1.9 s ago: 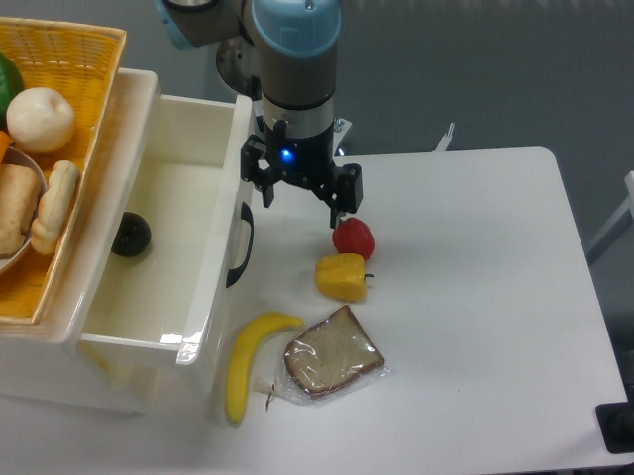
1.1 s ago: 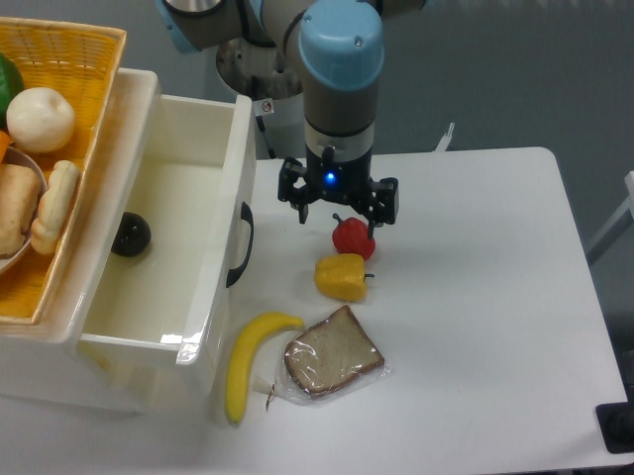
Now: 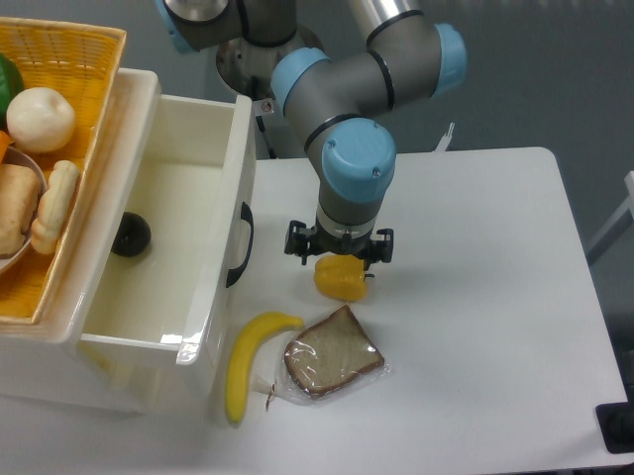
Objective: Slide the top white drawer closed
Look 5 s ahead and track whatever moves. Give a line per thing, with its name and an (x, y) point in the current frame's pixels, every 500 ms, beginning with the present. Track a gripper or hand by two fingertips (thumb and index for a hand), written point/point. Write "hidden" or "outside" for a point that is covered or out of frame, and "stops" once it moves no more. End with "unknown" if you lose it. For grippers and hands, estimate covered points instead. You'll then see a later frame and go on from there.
white top drawer with black handle: (164, 229) (164, 229) (151, 227) (128, 224) (112, 222) (107, 221) (101, 220) (98, 220) (98, 220) (99, 220) (129, 224)
human hand: outside outside outside outside outside outside outside outside outside (161, 310)/(162, 264) (188, 275)/(184, 226)
gripper: (367, 262)/(310, 258) (329, 280)/(274, 271) (307, 284)/(252, 273) (283, 285)/(228, 270) (264, 287)/(209, 270) (252, 281)/(196, 263) (281, 285)/(223, 269) (375, 283)/(320, 260) (443, 273)/(386, 253) (452, 269)/(394, 251) (455, 260)/(396, 244)

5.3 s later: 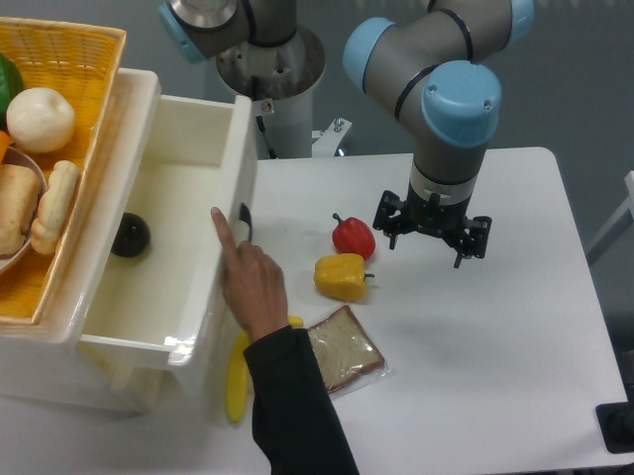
white top drawer with black handle: (163, 229) (169, 230) (171, 231) (171, 231) (171, 230) (163, 229) (156, 228) (136, 225) (110, 221) (95, 219) (95, 219)
round black fruit: (129, 235) (140, 223) hidden hidden hidden hidden (202, 267) (201, 298) (200, 344) (253, 361) (349, 344)
yellow banana: (252, 356) (252, 356) (252, 356) (252, 356) (252, 356) (252, 356) (252, 356) (252, 356) (252, 356) (299, 344) (384, 321)
plastic-wrapped bread slice: (331, 356) (331, 356) (331, 356) (331, 356) (331, 356) (331, 356) (331, 356) (331, 356) (331, 356) (371, 354) (442, 349)
yellow bell pepper: (342, 277) (342, 277) (342, 277) (342, 277) (342, 277) (342, 277) (342, 277) (342, 277) (342, 277) (344, 272) (347, 263)
human hand: (224, 267)/(215, 209) (153, 255)/(175, 223) (118, 253)/(149, 231) (112, 258)/(136, 235) (111, 263)/(129, 238) (143, 256)/(169, 239) (175, 250)/(208, 240) (183, 288)/(212, 272) (179, 350)/(199, 320) (235, 377)/(241, 340) (331, 368)/(322, 328)
gripper: (454, 261)/(395, 244) (454, 261)/(395, 244) (457, 260)/(398, 243) (467, 254)/(409, 239) (484, 245)/(425, 232) (491, 242)/(432, 229) stops

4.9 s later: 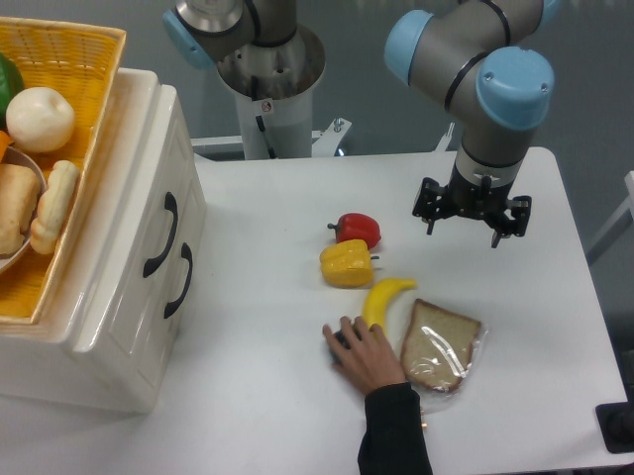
round black fruit: (347, 345) (358, 337) stops
human hand: (335, 366)/(326, 328) (316, 374)/(306, 331) outside outside outside outside outside outside outside outside outside

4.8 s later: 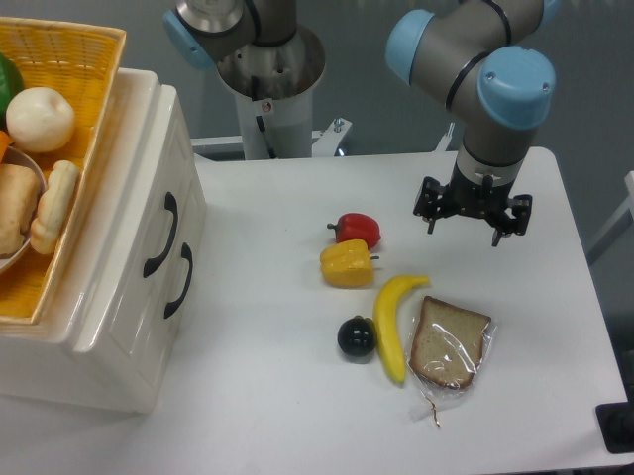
gripper: (491, 240)/(432, 228) (491, 240)/(432, 228) (491, 240)/(432, 228) (491, 240)/(432, 228) (490, 239)/(432, 228) (490, 239)/(432, 228) (490, 240)/(431, 228) (490, 239)/(431, 228) (493, 237)/(434, 226) (493, 242)/(434, 230) (477, 253)/(418, 239)

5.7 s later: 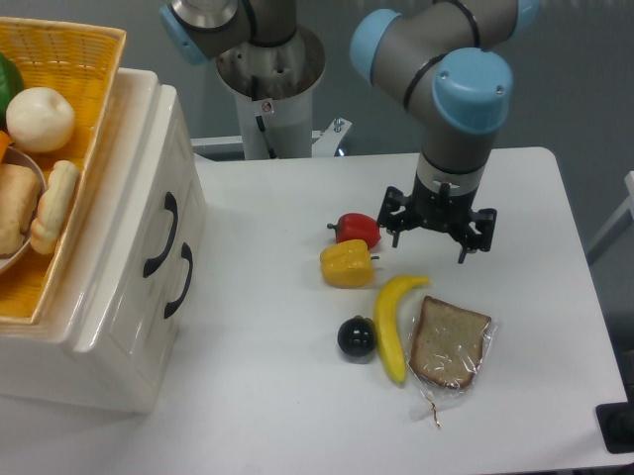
gripper: (462, 254)/(401, 241) (453, 265)/(392, 250) (453, 264)/(392, 249) (444, 267)/(383, 252) (440, 275)/(380, 258) (450, 269)/(389, 254) (447, 272)/(387, 257) (447, 273)/(387, 257) (447, 273)/(386, 257) (446, 272)/(386, 256) (459, 267)/(398, 252)

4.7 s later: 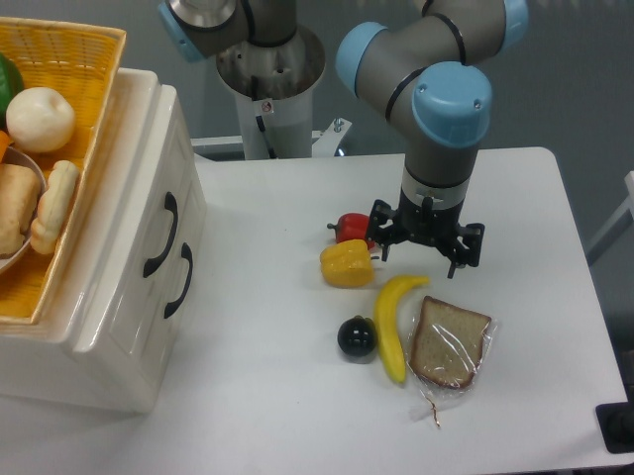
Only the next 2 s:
gripper: (447, 272)/(387, 257) (466, 261)/(406, 248) (464, 256)/(403, 245) (457, 252)/(395, 243) (421, 260)/(360, 247)

